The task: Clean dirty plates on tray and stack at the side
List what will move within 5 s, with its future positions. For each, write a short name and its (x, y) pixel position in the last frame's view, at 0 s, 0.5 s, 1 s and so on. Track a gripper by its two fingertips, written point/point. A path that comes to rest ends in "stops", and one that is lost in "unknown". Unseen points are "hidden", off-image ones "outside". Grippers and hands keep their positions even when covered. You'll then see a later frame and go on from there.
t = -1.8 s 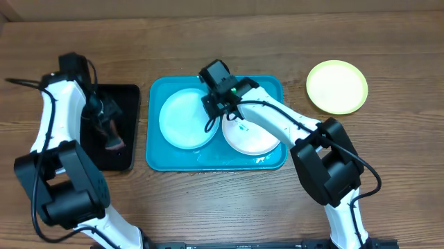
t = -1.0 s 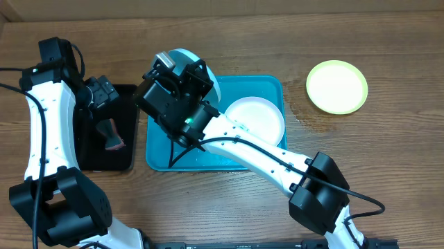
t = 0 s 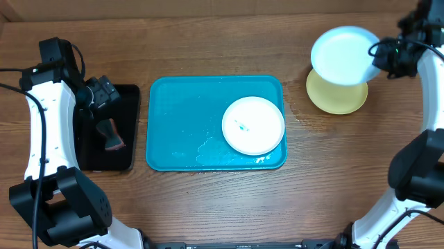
light blue plate: (345, 55) (343, 66) (340, 78) (337, 86) stops
white plate: (253, 125) (253, 125) (253, 125) (251, 125) (239, 126) (223, 127) (200, 131) stops
robot's left gripper: (84, 117)/(113, 96) (84, 117)/(114, 96) (86, 117)/(115, 96) (87, 118)/(116, 97) (87, 118)/(116, 97) (91, 118)/(113, 102) (92, 133)/(114, 117) (88, 140)/(110, 122) (95, 143)/(117, 125) (98, 138)/(118, 122) (108, 134)/(111, 132)
robot's right gripper: (382, 65)/(382, 65) (367, 85)/(376, 89) (283, 89)/(293, 87) (270, 110)/(279, 104) (273, 116)/(278, 112) (250, 119)/(250, 119) (233, 124)/(233, 124) stops

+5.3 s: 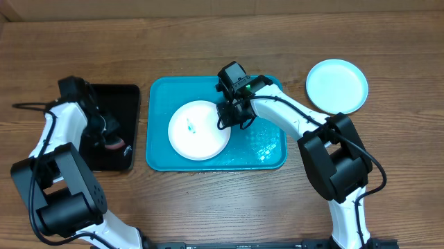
white plate: (199, 130) (199, 130) (199, 131) (198, 131) (197, 131) (197, 132) (195, 133) (195, 133) (195, 133) (205, 123) (207, 94)
green and red sponge: (111, 134) (139, 120) (181, 117) (196, 126) (184, 131) (196, 124) (182, 132) (143, 115) (116, 129) (111, 135) (111, 136)
robot's left gripper: (108, 133)/(109, 133) (129, 115)/(130, 115) (185, 115)/(185, 115) (198, 125)/(198, 124) (175, 132)/(175, 131) (203, 127)/(203, 126) (174, 136)/(174, 136) (140, 106)/(140, 105) (107, 131)/(108, 130) (97, 127)/(108, 119) (88, 117)/(117, 96)
robot's right gripper: (232, 123)/(232, 123) (232, 124)/(232, 123) (231, 123)/(231, 123) (231, 123)/(231, 123) (230, 123)/(230, 123) (230, 123)/(230, 123) (228, 126)/(228, 126) (228, 126)/(228, 126) (228, 125)/(228, 125) (236, 117)/(236, 117) (226, 70)/(226, 70)

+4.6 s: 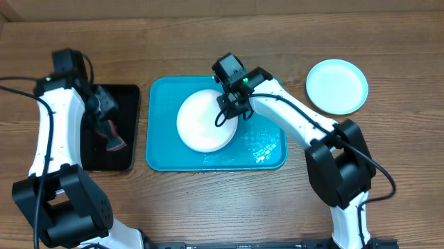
white plate: (207, 120) (207, 87) (211, 82) (261, 66) (343, 71) (339, 80) (336, 86) stops
robot's left gripper: (90, 120)/(110, 105) (89, 116)/(117, 95) stops
robot's right gripper: (238, 108)/(238, 108) (226, 67)/(226, 67) (230, 69)/(230, 69) (305, 63)/(305, 63) (375, 86)/(376, 86) (358, 88)/(374, 99) (357, 84)/(386, 104) (350, 124)/(385, 143) (350, 125)/(386, 144) (311, 133)/(349, 126) (304, 161)/(340, 143)

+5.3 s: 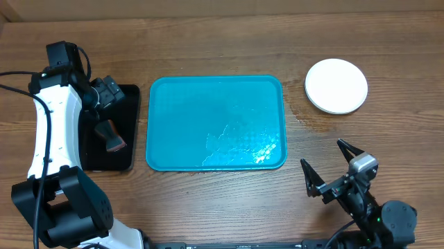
robot's left gripper: (89, 116)/(117, 95) (89, 116)/(117, 95) (89, 116)/(117, 95) (89, 116)/(117, 95) (89, 116)/(117, 95) (90, 111)/(120, 91) (108, 125)/(143, 112) (113, 137)/(151, 135) (120, 140)/(157, 141) (125, 146)/(161, 146) (125, 146)/(161, 146)
robot's right gripper: (301, 159)/(336, 140) (303, 148)/(340, 131) (304, 150)/(340, 135) stops

